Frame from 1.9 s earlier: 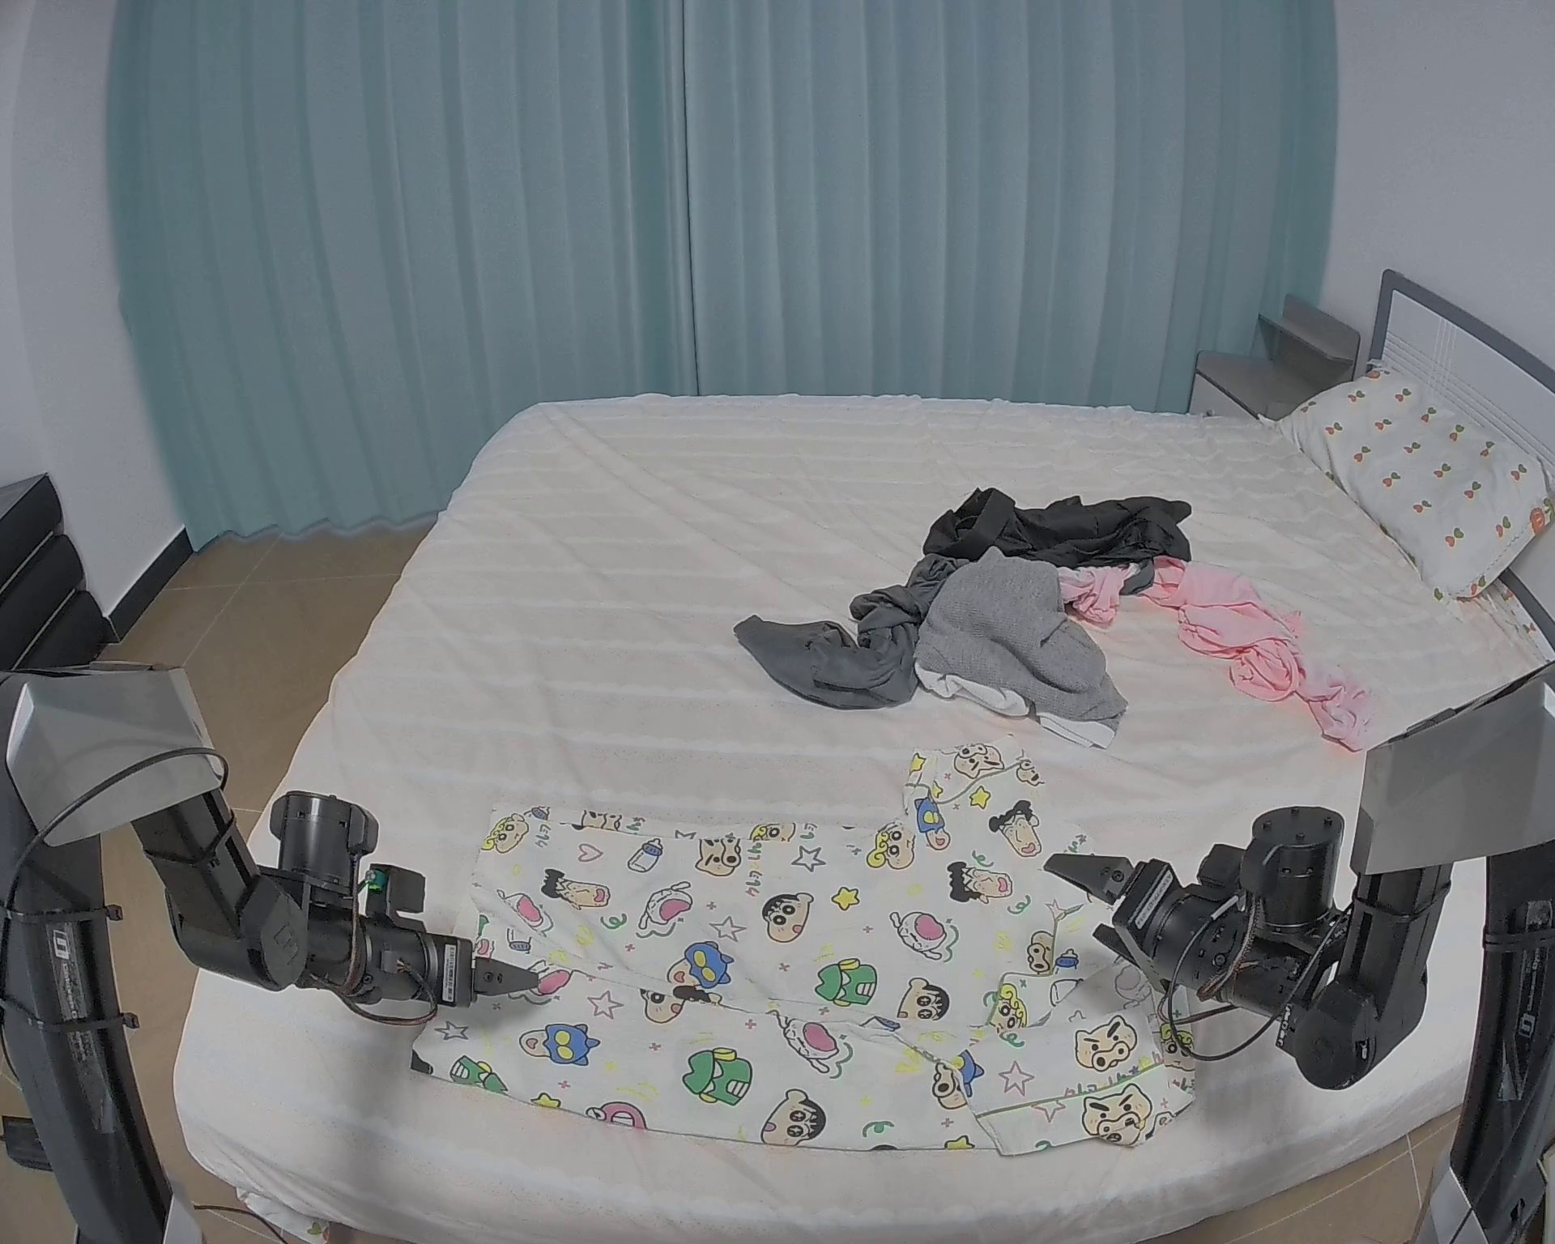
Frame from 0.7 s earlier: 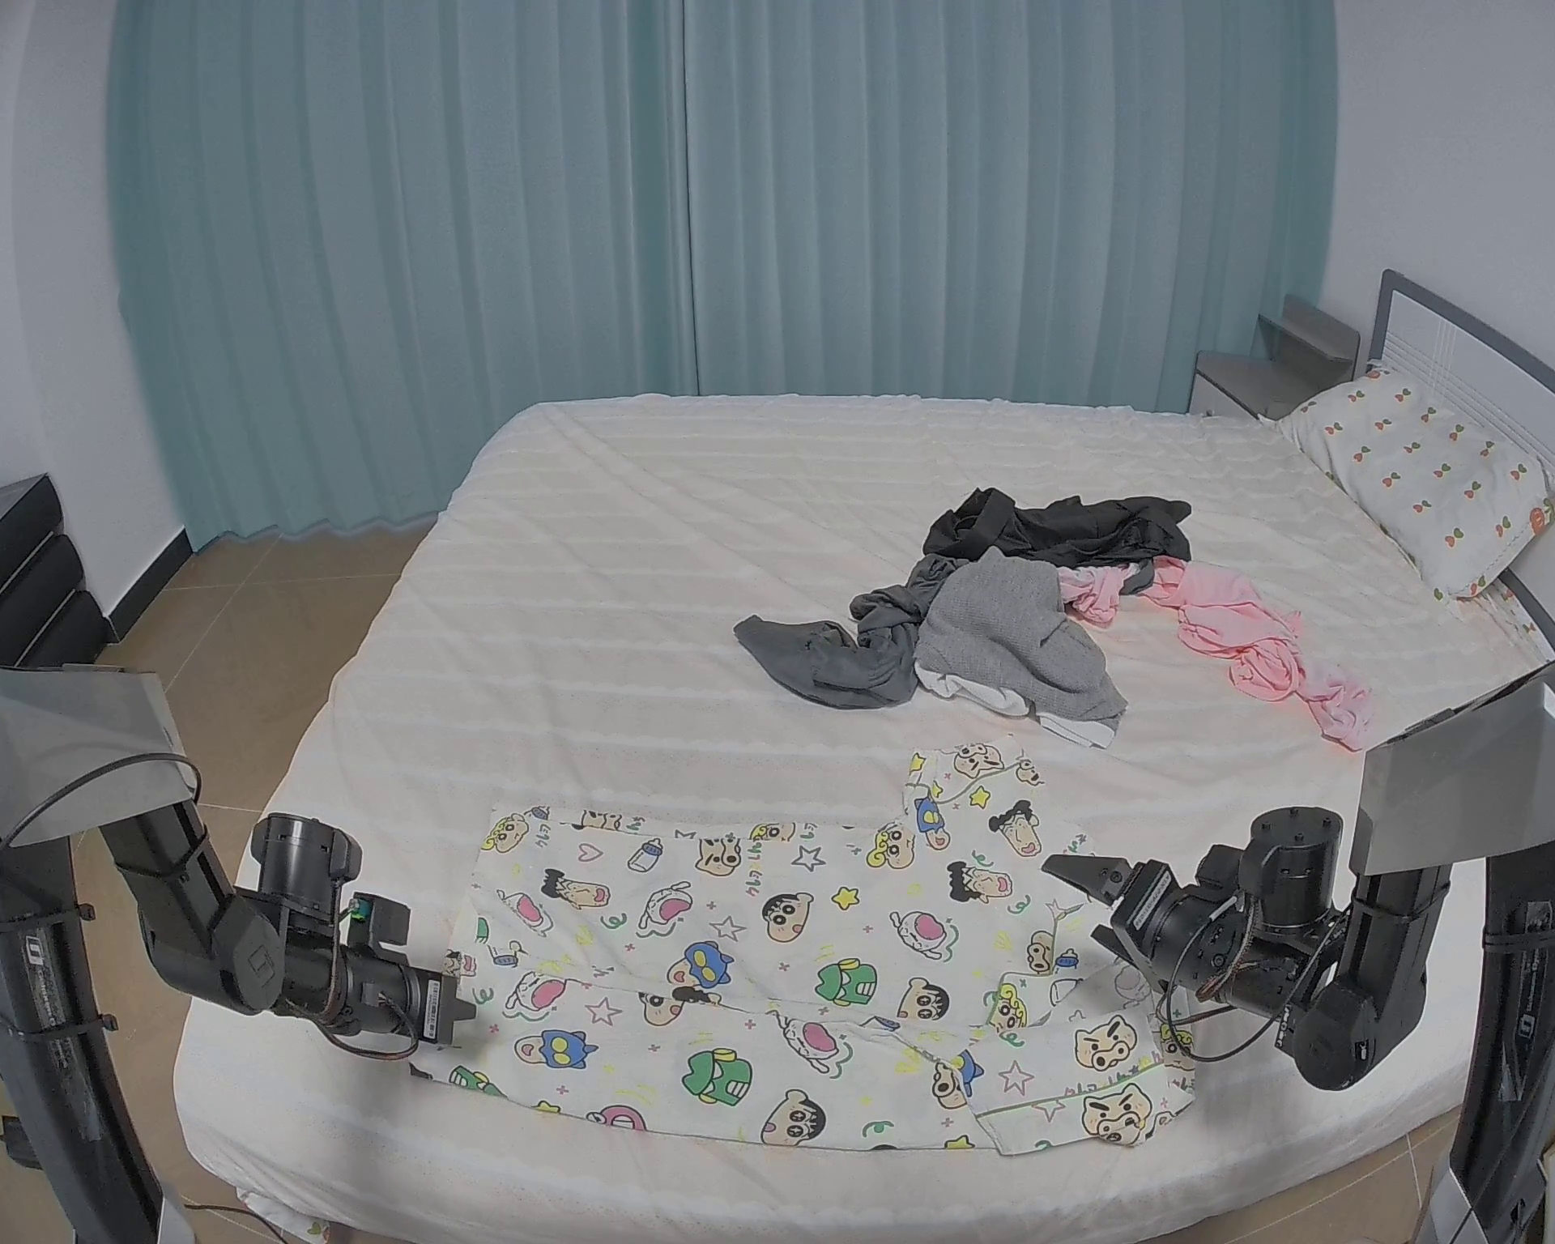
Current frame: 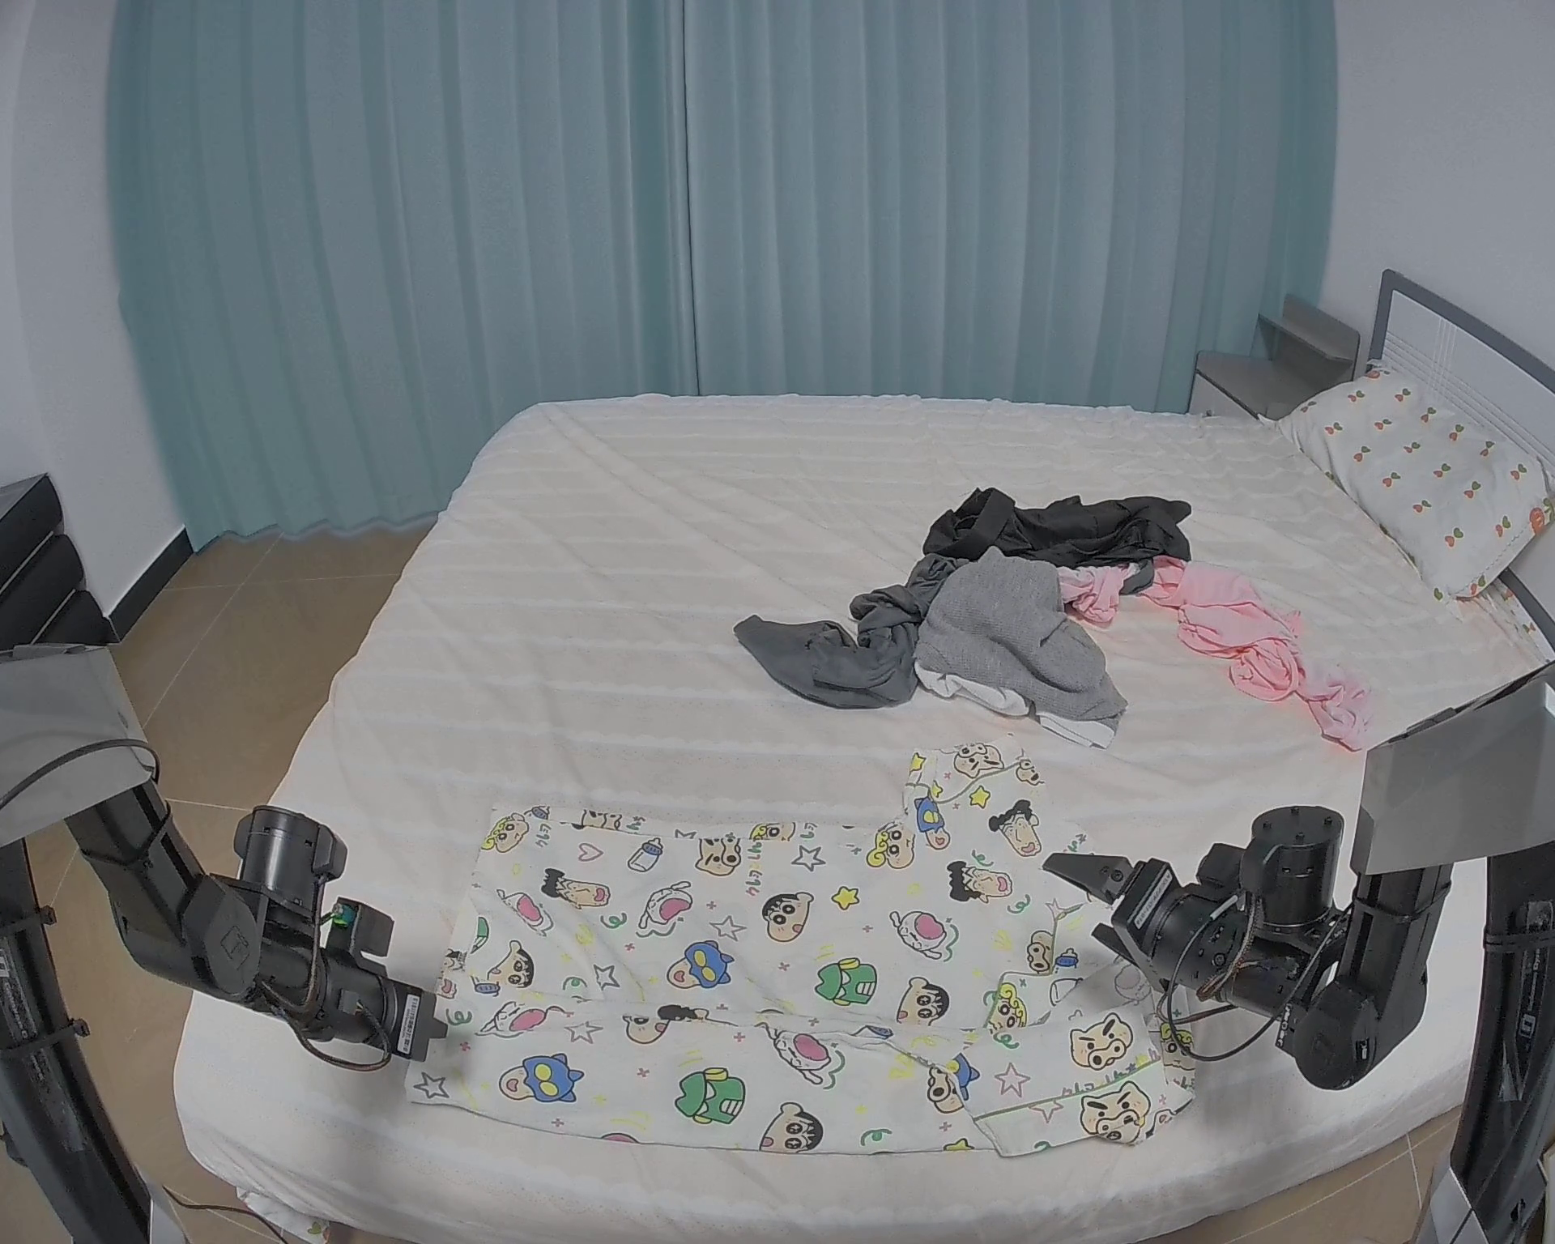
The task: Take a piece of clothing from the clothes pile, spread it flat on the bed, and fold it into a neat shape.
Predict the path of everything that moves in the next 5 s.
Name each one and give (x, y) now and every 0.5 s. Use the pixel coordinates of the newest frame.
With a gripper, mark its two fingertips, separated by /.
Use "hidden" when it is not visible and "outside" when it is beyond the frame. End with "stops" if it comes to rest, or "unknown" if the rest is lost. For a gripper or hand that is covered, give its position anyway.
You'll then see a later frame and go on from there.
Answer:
white cartoon-print shirt: (812, 977) (812, 977) (812, 979) (813, 1036) (814, 1050) (814, 1050) (814, 1050) (813, 1047) (811, 1044) stops
robot's left gripper: (438, 1029)/(443, 1030) (405, 1010)/(490, 1022) (395, 939)/(488, 919) (414, 876)/(505, 860) (470, 896)/(559, 891) (462, 903)/(550, 903) (511, 888)/(515, 888) (494, 863)/(498, 863) (490, 859)/(495, 859) (490, 847)/(495, 847) (477, 825)/(481, 824)
robot's right gripper: (1052, 862)/(1098, 928) (1052, 861)/(1098, 928) (1052, 862)/(1098, 929) (1052, 862)/(1099, 927) (1046, 868)/(1099, 926) (1044, 859)/(1097, 918) (1058, 825)/(1113, 878) (1036, 824)/(1107, 863) (994, 838)/(1071, 873) (989, 856)/(992, 858) (1028, 816)/(1032, 819)

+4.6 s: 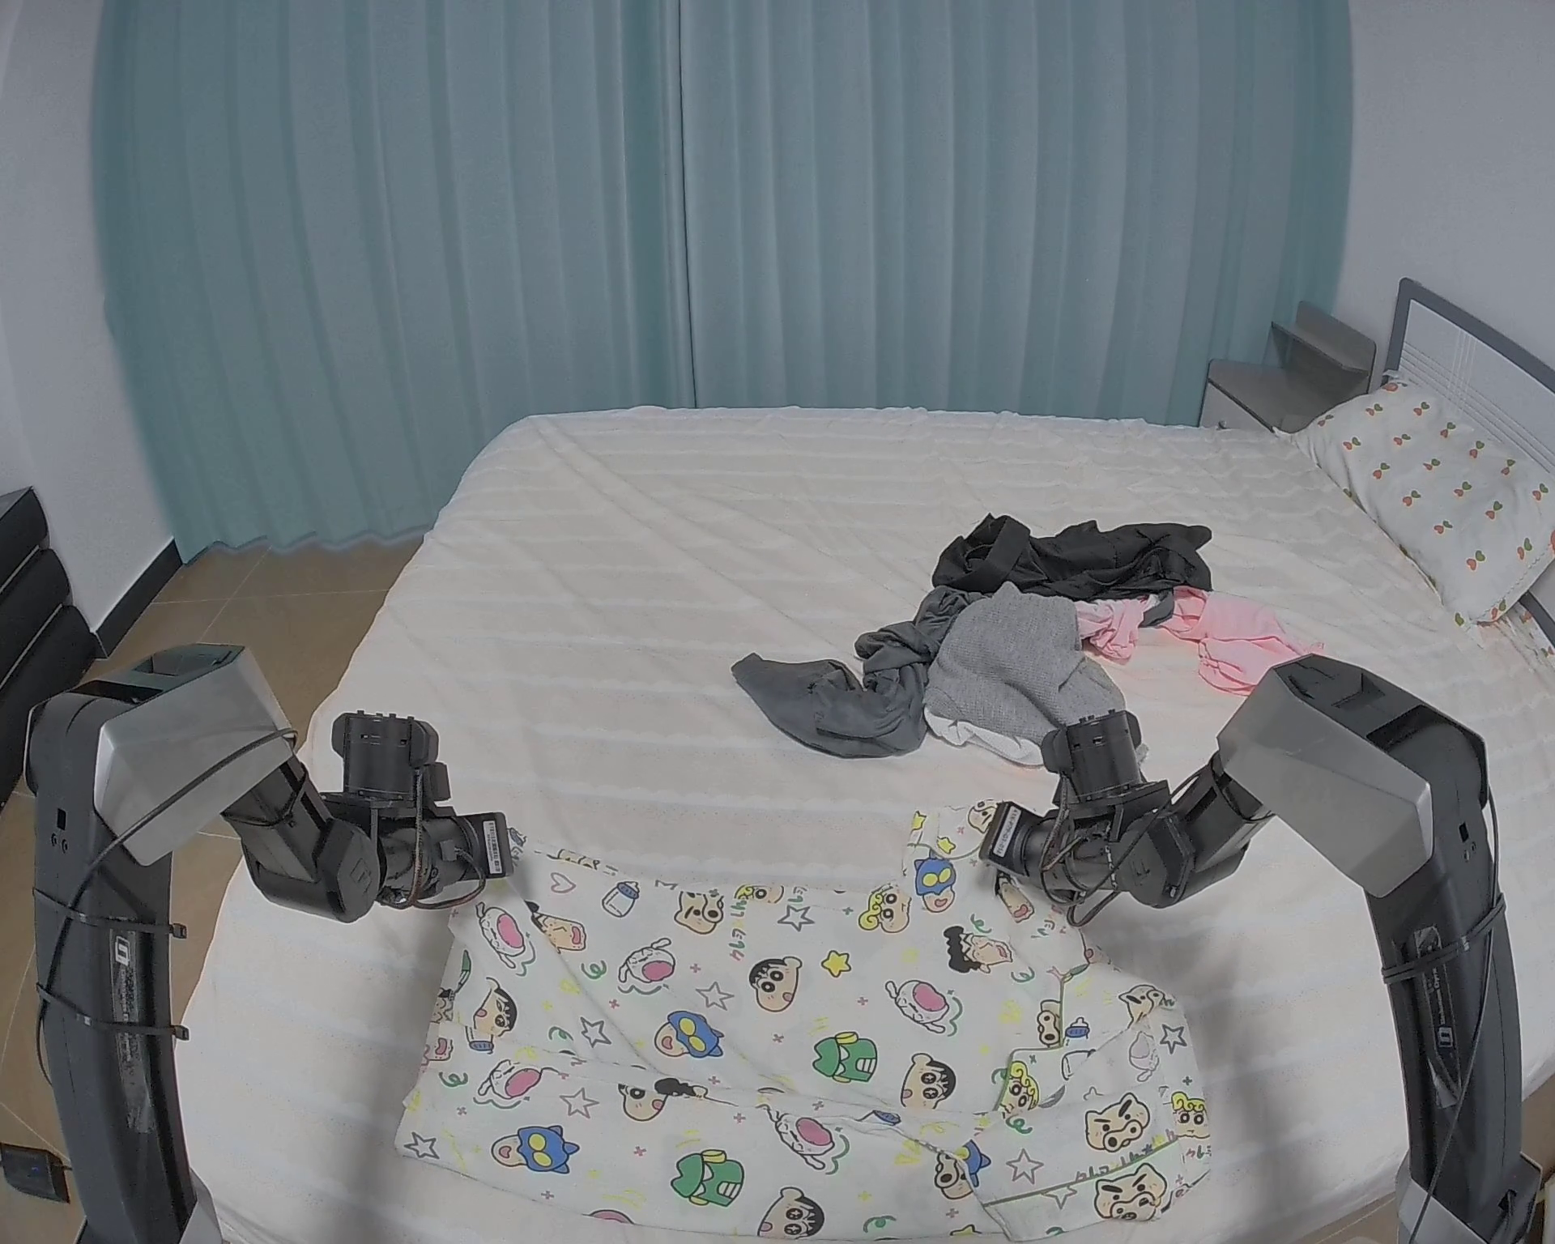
white cartoon-print shirt: (809, 1040) (806, 1034) (803, 1029) (799, 1023) (803, 1047) (806, 1072) (809, 1096) stops
robot's left gripper: (489, 841)/(493, 841) (475, 825)/(479, 824) (471, 830)/(475, 830) (460, 837)/(464, 836) (447, 883)/(452, 883) (450, 984)/(455, 985) (421, 1033)/(486, 1043) (350, 1001)/(433, 992) (247, 935)/(280, 863) (239, 947)/(254, 867) (257, 985)/(278, 913)
robot's right gripper: (1001, 845)/(1005, 847) (1033, 810)/(1036, 812) (1046, 809)/(1050, 812) (1070, 831)/(1074, 833) (1098, 902)/(1101, 902) (1098, 1056)/(1102, 1055) (1074, 1089)/(1151, 1077) (1127, 1026)/(1218, 1031) (1152, 925)/(1231, 946) (1034, 963)/(1109, 993) (1056, 1037)/(1138, 1062)

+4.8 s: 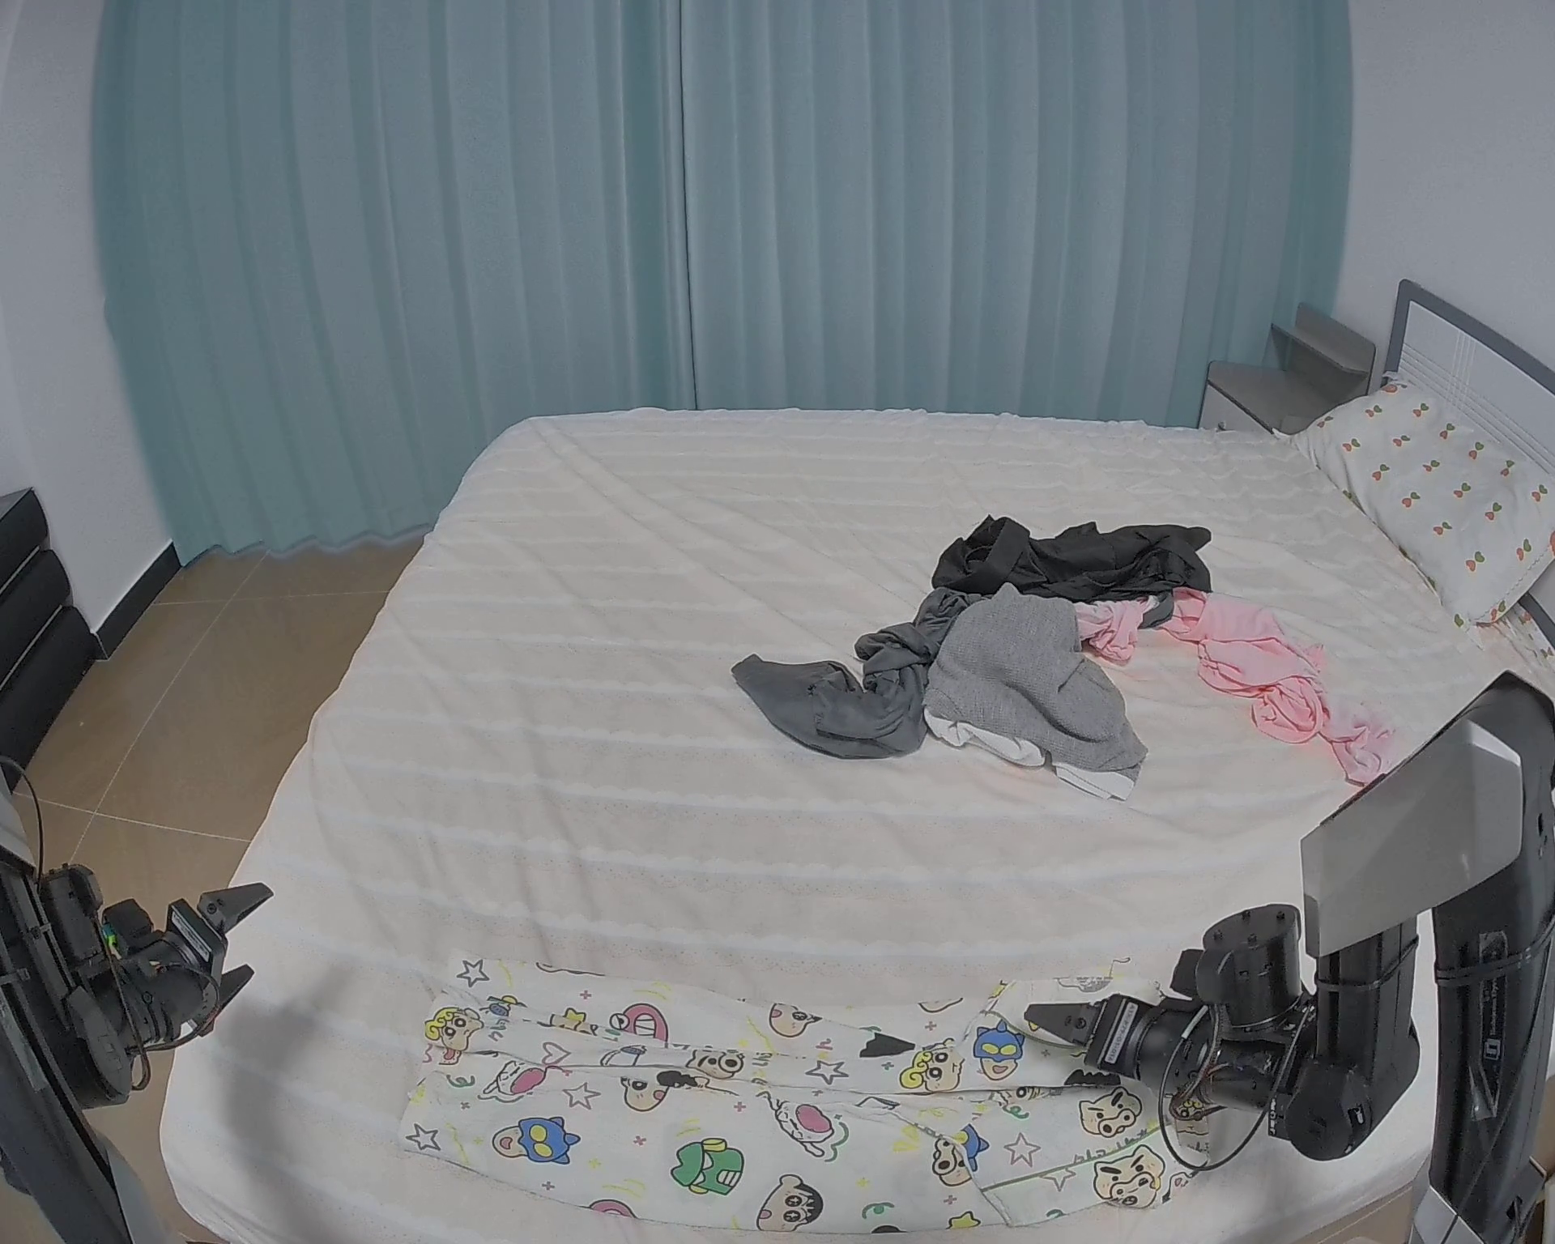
robot's left gripper: (251, 972)/(271, 898) (260, 990)/(281, 918) (262, 993)/(284, 922) (264, 998)/(290, 931) (266, 1002)/(292, 935) stops
robot's right gripper: (1039, 1015)/(1119, 1042) (1072, 1017)/(1156, 1040) (1026, 895)/(1122, 904) (938, 954)/(1037, 952) (936, 990)/(1027, 986) (973, 975)/(977, 975) (911, 978)/(992, 974) (965, 1026)/(1068, 1027) (1007, 1048)/(1110, 1047) (1038, 1024)/(1135, 1009) (1033, 1048)/(1118, 1030)

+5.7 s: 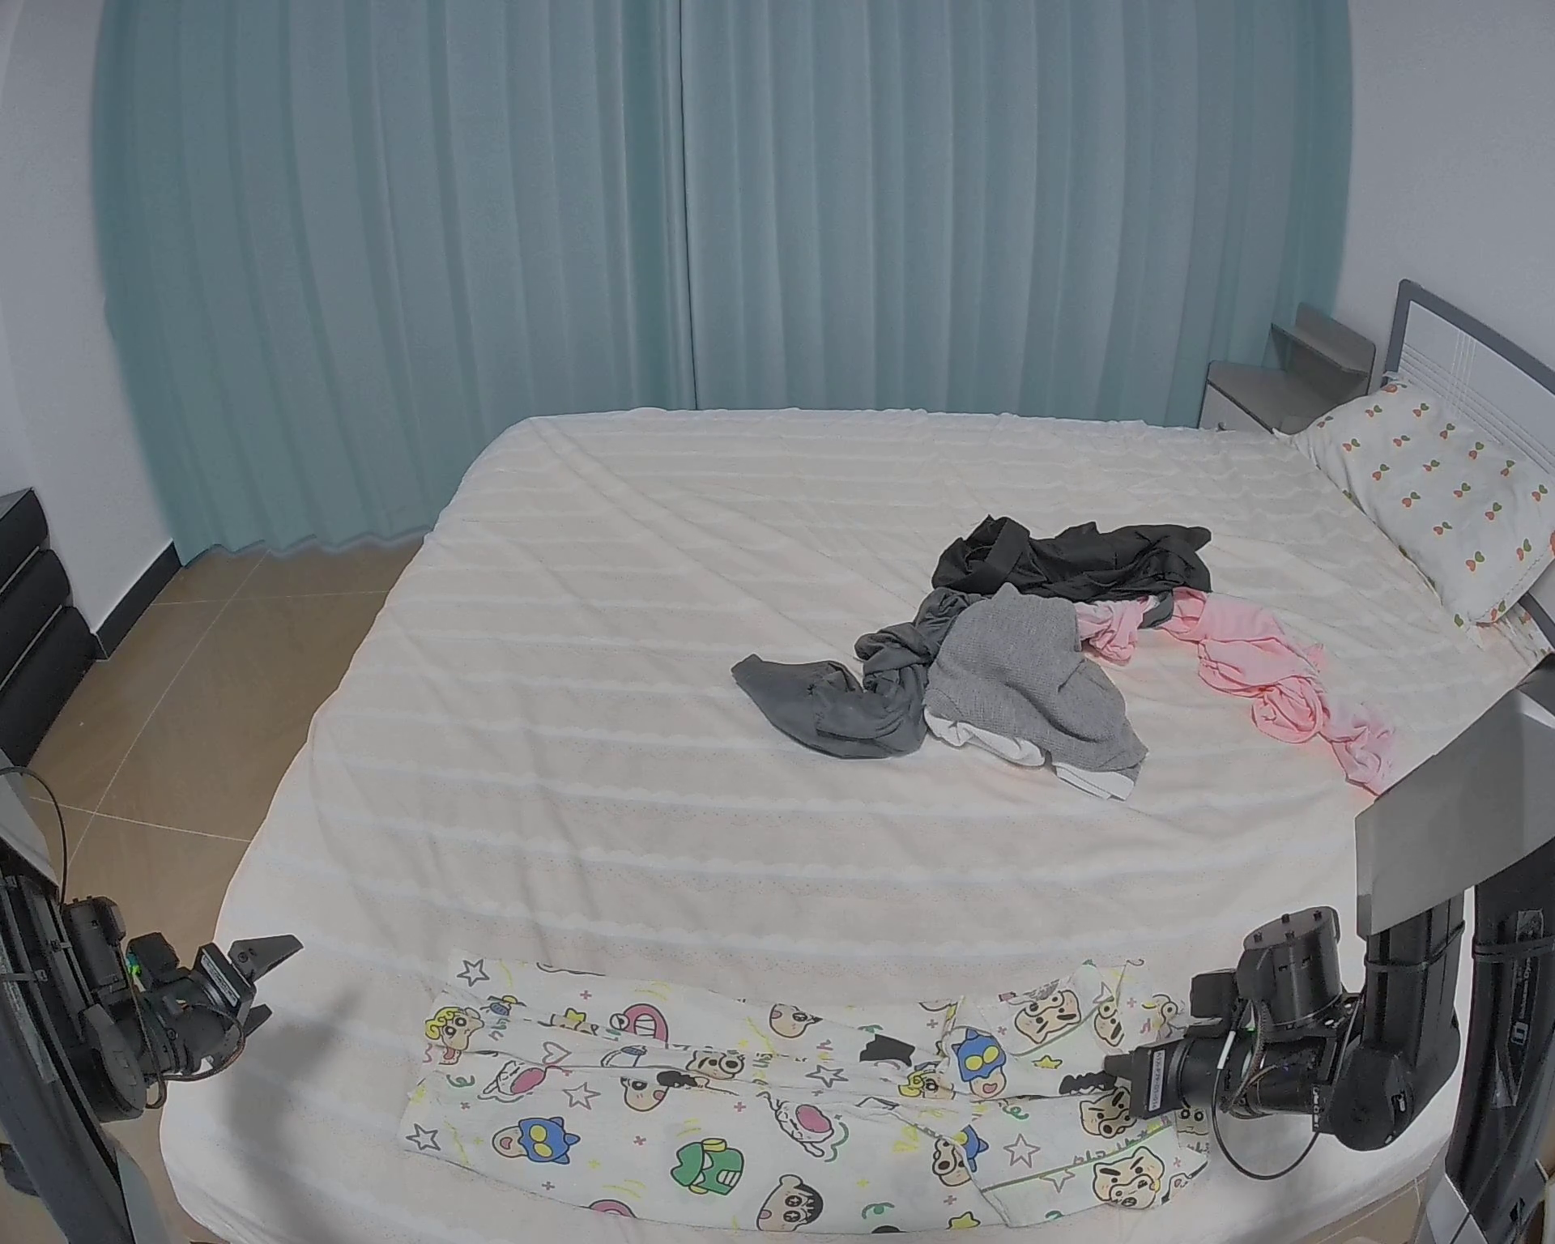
robot's left gripper: (269, 1009)/(298, 945) (272, 1008)/(302, 945) (361, 944)/(413, 897) (442, 929)/(516, 906) (436, 983)/(518, 975) (472, 980)/(475, 979) (463, 894)/(466, 894) (455, 887)/(459, 887) (424, 976)/(469, 983) (424, 1001)/(510, 1017) (467, 1017)/(513, 1027)
robot's right gripper: (1112, 1064)/(1116, 1063) (1107, 1089)/(1136, 1085) (1109, 1020)/(1189, 1038) (1160, 954)/(1230, 997) (1160, 948)/(1231, 991) (1158, 950)/(1229, 992) (1157, 953)/(1227, 996) (1148, 963)/(1221, 1004) (1141, 969)/(1214, 1010) stops

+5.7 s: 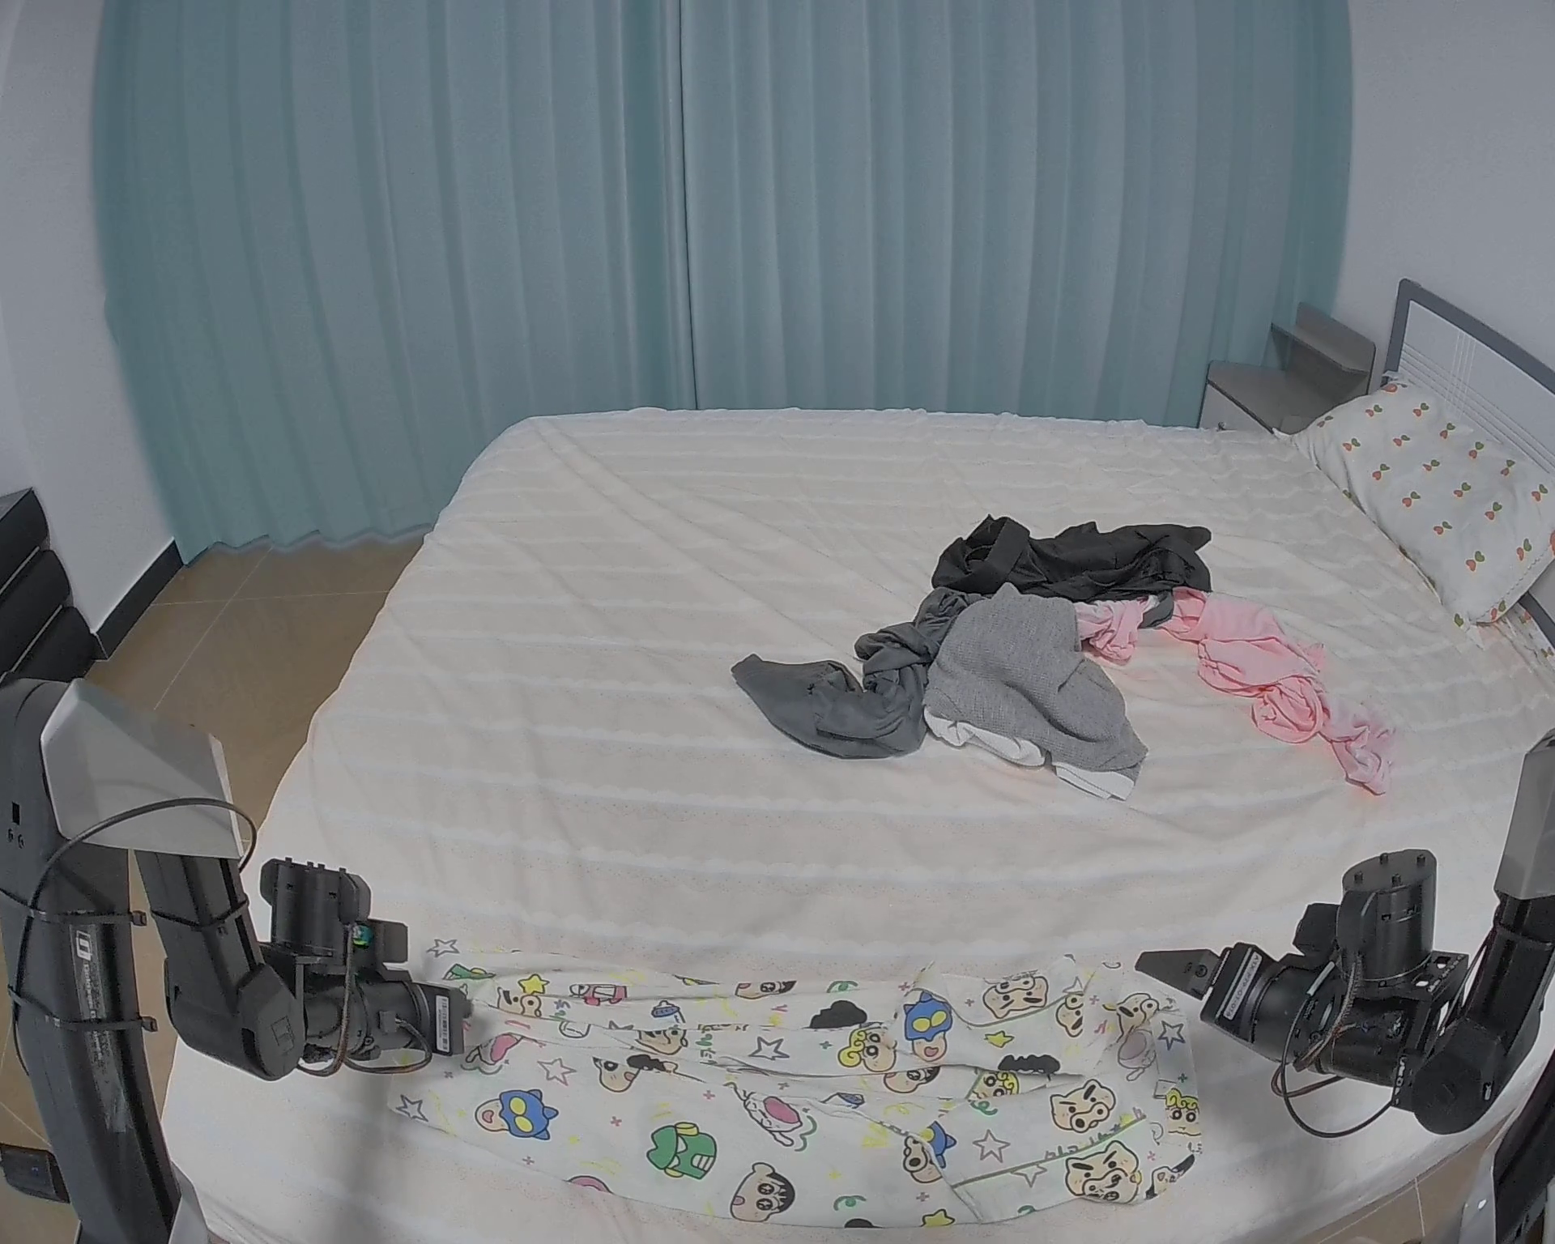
white cartoon-print shirt: (790, 1084) (713, 1063) (585, 1022) (525, 1003) (588, 1009) (622, 1015) (643, 1021) (651, 1005) (648, 982) (697, 976) (754, 983)
robot's left gripper: (450, 1000)/(456, 1001) (360, 954)/(366, 954) (232, 885)/(237, 883) (223, 835)/(229, 834) (454, 852)/(462, 851) (638, 895)/(680, 879) (593, 906)/(714, 851) (407, 922)/(499, 847) (328, 931)/(385, 845) (288, 899)/(333, 811) (293, 916)/(339, 829)
robot's right gripper: (1145, 958)/(1215, 1004) (1150, 949)/(1219, 998) (1154, 947)/(1222, 996) (1154, 946)/(1222, 996) (1154, 947)/(1222, 996) (1155, 944)/(1223, 993) (1152, 946)/(1221, 995) (1134, 954)/(1205, 998) (999, 909)/(1081, 944) (865, 917)/(963, 943) (852, 980)/(953, 992)

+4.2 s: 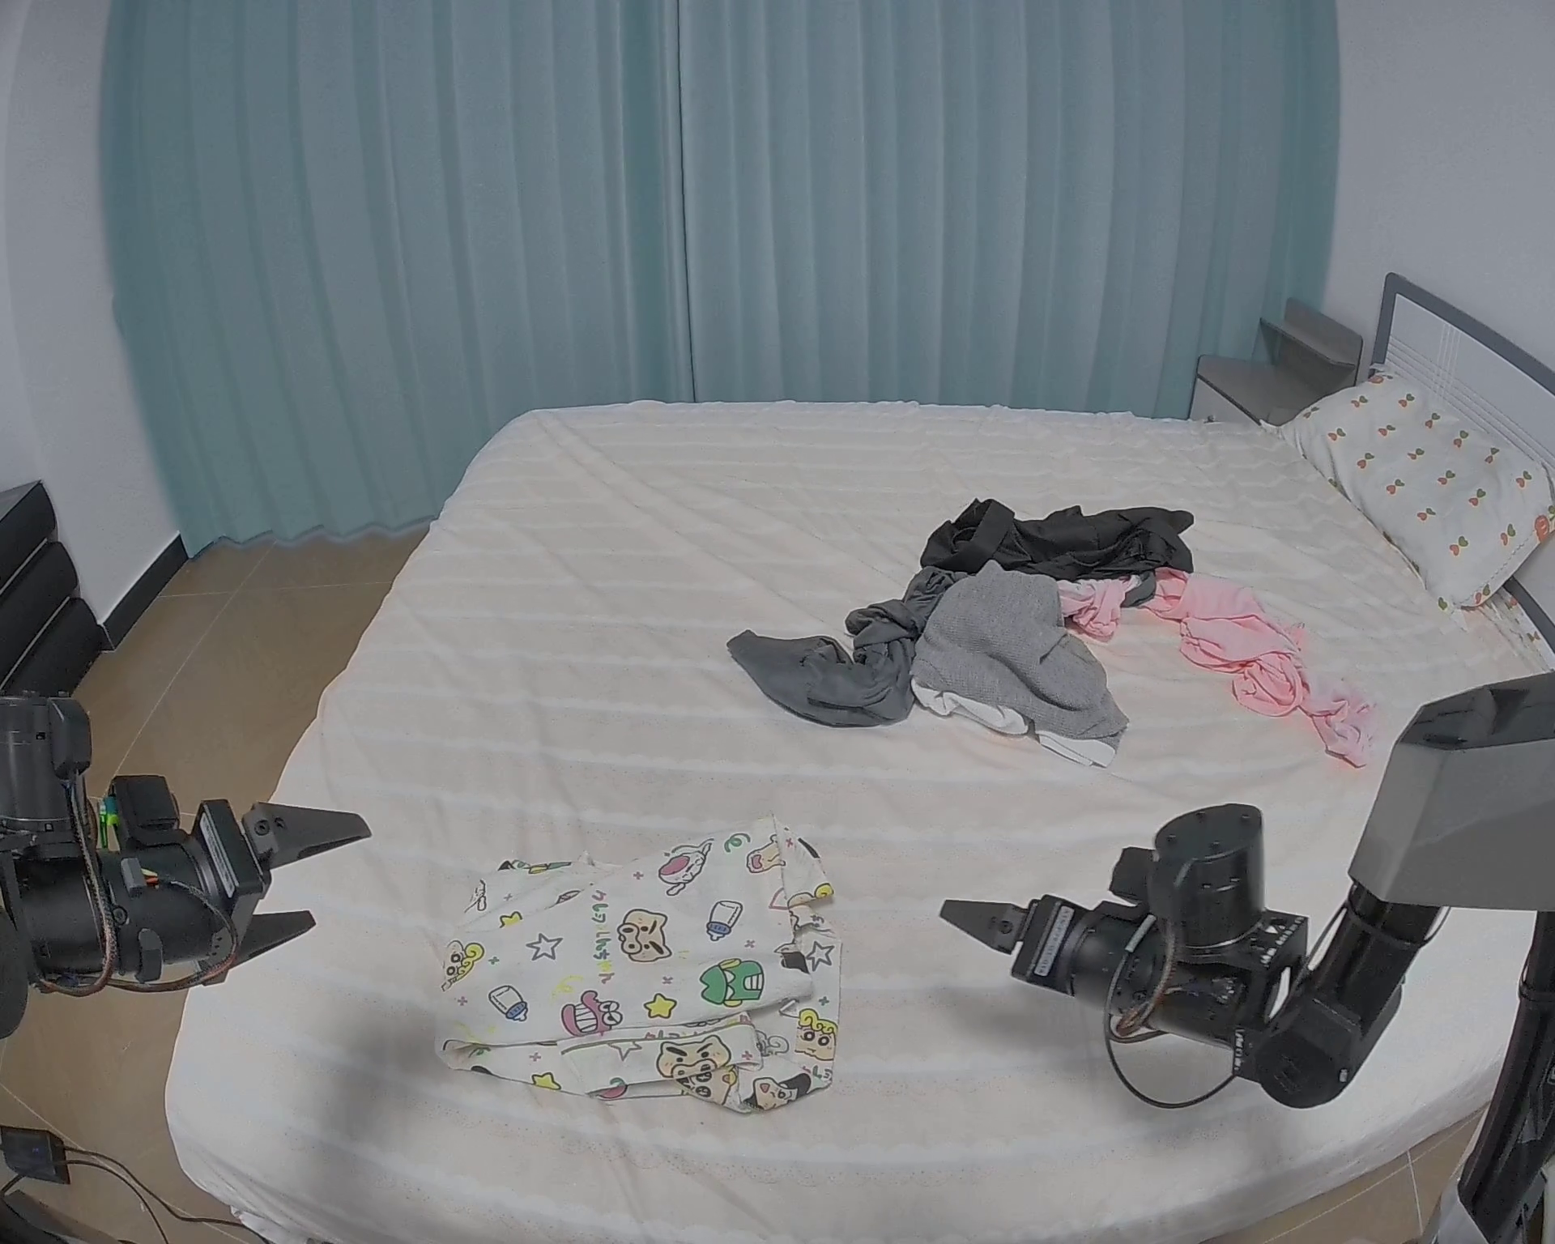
white cartoon-print shirt: (646, 974) (731, 977) (755, 986) stops
robot's left gripper: (303, 917)/(354, 830) (291, 910)/(337, 823) (294, 918)/(340, 830) (296, 923)/(342, 836) (296, 927)/(342, 840) (297, 932)/(343, 846) (297, 932)/(343, 846) (308, 944)/(352, 859) (313, 958)/(359, 877) stops
robot's right gripper: (933, 910)/(1023, 942) (859, 945)/(958, 967) (840, 975)/(943, 986) (881, 994)/(886, 995) (922, 992)/(927, 993) (949, 1068)/(954, 1067) (922, 1083)/(1010, 1066) (848, 916)/(958, 920) (848, 914)/(954, 920) (841, 893)/(947, 902) (837, 877)/(942, 888)

